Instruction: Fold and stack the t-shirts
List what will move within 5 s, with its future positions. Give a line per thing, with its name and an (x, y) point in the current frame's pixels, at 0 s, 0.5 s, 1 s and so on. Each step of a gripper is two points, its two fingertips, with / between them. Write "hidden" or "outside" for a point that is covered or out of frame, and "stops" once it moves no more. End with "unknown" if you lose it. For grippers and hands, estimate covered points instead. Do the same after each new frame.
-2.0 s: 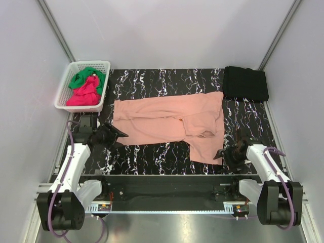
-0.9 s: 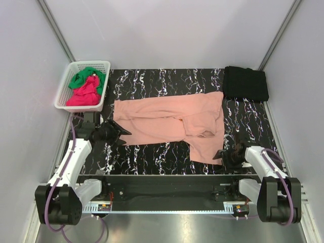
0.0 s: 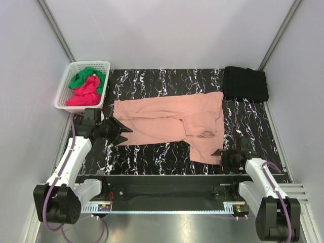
robot's left gripper: (127, 138)/(132, 131) (127, 138)/(132, 130) (127, 137)/(131, 130) (125, 138)/(128, 131) (123, 147)/(127, 140) (112, 158)/(117, 149) (111, 155)/(115, 147) (113, 150)/(116, 143) (113, 147)/(116, 139) (115, 143)/(116, 143) (115, 142)/(115, 142)
robot's right gripper: (212, 156)/(212, 168) (213, 159)/(213, 171) (211, 162)/(211, 165) (210, 160)/(210, 160) (212, 158)/(212, 158) (212, 156)/(212, 156) stops

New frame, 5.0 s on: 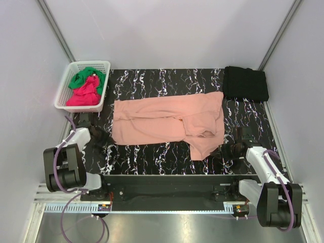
salmon pink t-shirt: (174, 122) (173, 120) (172, 119) (171, 118) (170, 117) (169, 115) (168, 113) (168, 112) stops
robot's left gripper: (114, 142)/(114, 142) (111, 138)/(111, 138) (107, 128)/(107, 128) (107, 130)/(107, 130) (108, 125)/(108, 125) (108, 120)/(108, 120) (111, 113)/(111, 113) (110, 112)/(110, 112) (110, 110)/(110, 110) stops
robot's right gripper: (211, 154)/(211, 154) (212, 148)/(212, 148) (212, 140)/(212, 140) (212, 135)/(212, 135) (212, 125)/(212, 125) (211, 117)/(211, 117) (210, 108)/(210, 108) (211, 100)/(211, 100) (211, 98)/(211, 98) (211, 93)/(211, 93) (211, 92)/(211, 92)

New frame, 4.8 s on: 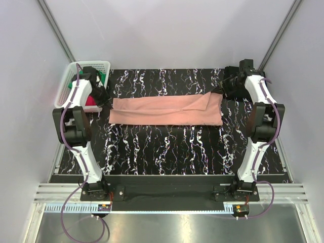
robot's left gripper: (112, 108)/(112, 108) (112, 108)/(112, 108) (112, 107)/(112, 107) (113, 108)/(113, 108) (114, 108)/(114, 108) (113, 108)/(116, 106) (111, 107)/(116, 104) (112, 102)/(118, 99) (128, 115)/(136, 112) (123, 110)/(131, 108) (123, 114)/(130, 112)
robot's right gripper: (212, 92)/(212, 92) (211, 93)/(211, 93) (210, 93)/(210, 93) (210, 92)/(210, 92) (210, 91)/(210, 91) (208, 91)/(209, 93) (209, 87)/(210, 89) (213, 80)/(214, 81) (208, 99)/(209, 100) (206, 110)/(206, 110) (208, 115)/(208, 115)

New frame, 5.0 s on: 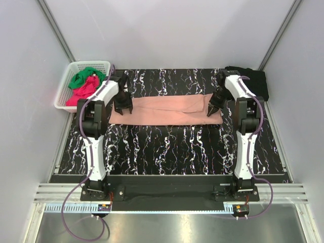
salmon pink t-shirt: (168, 110) (167, 109) (167, 111) (166, 119) (165, 122) stops
robot's left gripper: (122, 114)/(130, 113) (126, 115)/(126, 115) (125, 117)/(125, 117) (122, 126)/(122, 126) (119, 130)/(126, 129) (119, 117)/(127, 116) (118, 117)/(127, 116) stops
robot's right gripper: (208, 116)/(208, 116) (206, 115)/(206, 115) (207, 118)/(207, 118) (211, 131)/(211, 131) (212, 133)/(212, 133) (209, 116)/(209, 116) (201, 119)/(202, 119) (192, 124)/(195, 127) (190, 118)/(193, 121) (195, 118)/(198, 121) (193, 122)/(196, 126)

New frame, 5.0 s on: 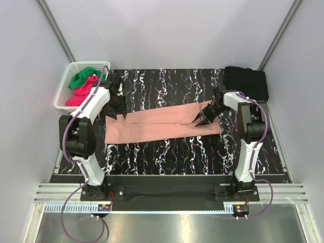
robot's left gripper: (117, 119)/(124, 118) (117, 119)/(124, 118) (117, 119)/(124, 118) (117, 119)/(124, 118) (116, 119)/(124, 117) (116, 119)/(124, 117) (117, 119)/(125, 118) (117, 120)/(125, 119) (119, 120)/(127, 119) (123, 127)/(130, 126) (120, 130)/(128, 129)
robot's right gripper: (193, 122)/(196, 126) (192, 121)/(195, 124) (193, 121)/(193, 121) (192, 115)/(192, 115) (183, 112)/(183, 112) (177, 110)/(181, 114) (180, 111)/(184, 114) (185, 110)/(188, 112) (186, 106)/(189, 108) (194, 117)/(198, 119) (198, 116)/(201, 117)

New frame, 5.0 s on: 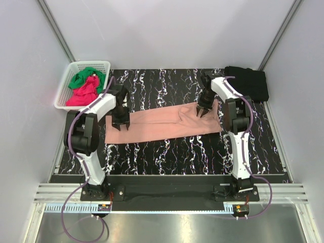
robot's left gripper: (120, 130)/(127, 129) (122, 133)/(122, 133) (119, 137)/(119, 137) (115, 135)/(122, 134) (116, 134)/(124, 133) (115, 125)/(124, 124) (107, 129)/(116, 126) (115, 134)/(115, 134) (118, 135)/(118, 135) stops
robot's right gripper: (198, 116)/(201, 117) (200, 115)/(201, 115) (201, 116)/(202, 116) (202, 115)/(204, 116) (203, 107)/(205, 107) (203, 111)/(205, 112) (205, 126)/(207, 127) (209, 123)/(209, 123) (206, 119)/(206, 119) (207, 119)/(207, 119) (208, 122)/(208, 122)

